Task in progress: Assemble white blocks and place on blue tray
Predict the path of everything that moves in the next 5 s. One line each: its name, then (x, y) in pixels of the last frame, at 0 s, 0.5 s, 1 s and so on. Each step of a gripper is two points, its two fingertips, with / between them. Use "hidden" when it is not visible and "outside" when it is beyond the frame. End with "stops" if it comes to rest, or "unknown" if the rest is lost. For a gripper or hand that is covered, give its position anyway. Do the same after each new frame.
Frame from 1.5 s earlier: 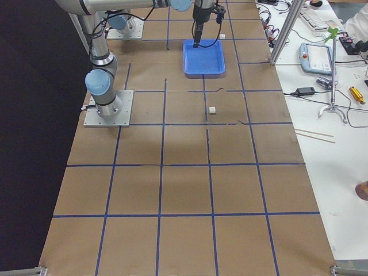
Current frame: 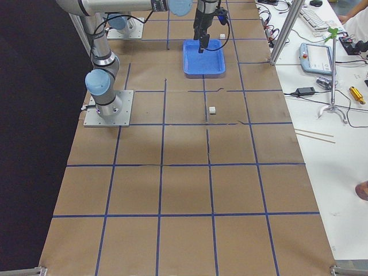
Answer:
robot's left gripper: outside outside outside (207, 2)/(194, 2) (216, 17)/(203, 17) (225, 23)/(213, 24) (230, 27)/(218, 27) (229, 31)/(218, 31) (228, 35)/(216, 34) (225, 36)/(218, 36) (225, 33)/(220, 33)
robot's right gripper: (196, 40)/(200, 52) (194, 51)/(206, 62) (200, 65)/(217, 72) (206, 78)/(224, 80) (207, 87)/(224, 89) (206, 97)/(223, 98) (207, 104)/(223, 103) (206, 109)/(222, 108) (204, 111)/(218, 111) (204, 111)/(218, 111) (206, 112)/(216, 112)

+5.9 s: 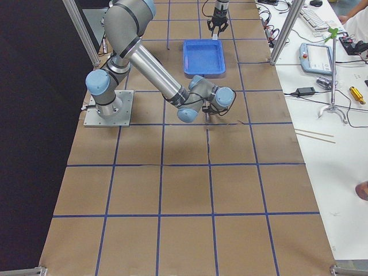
white block: (212, 110) (214, 102) (215, 94) (215, 87) (213, 78) (211, 70) (207, 61) (205, 58) stops
robot's left gripper: (217, 37)/(212, 36) (207, 48)/(202, 47) (206, 54)/(201, 54) (208, 54)/(198, 53) (211, 38)/(198, 38) (209, 12)/(195, 12) outside outside outside stops
robot's right gripper: (209, 112)/(215, 112) (214, 109)/(219, 109) (214, 97)/(221, 96) (213, 88)/(219, 87) (209, 81)/(215, 80) (206, 70)/(211, 70) (204, 62)/(209, 62) (202, 57)/(207, 57) (201, 60)/(206, 60) stops

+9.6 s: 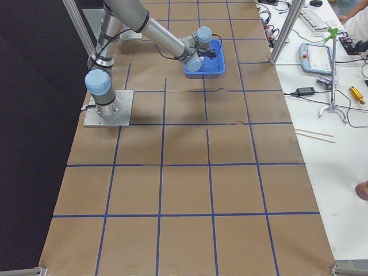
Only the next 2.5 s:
robot's right gripper: (197, 59)/(210, 59) (198, 59)/(211, 60) (197, 62)/(211, 66) (198, 63)/(210, 71) (199, 53)/(205, 64) (203, 43)/(203, 55)

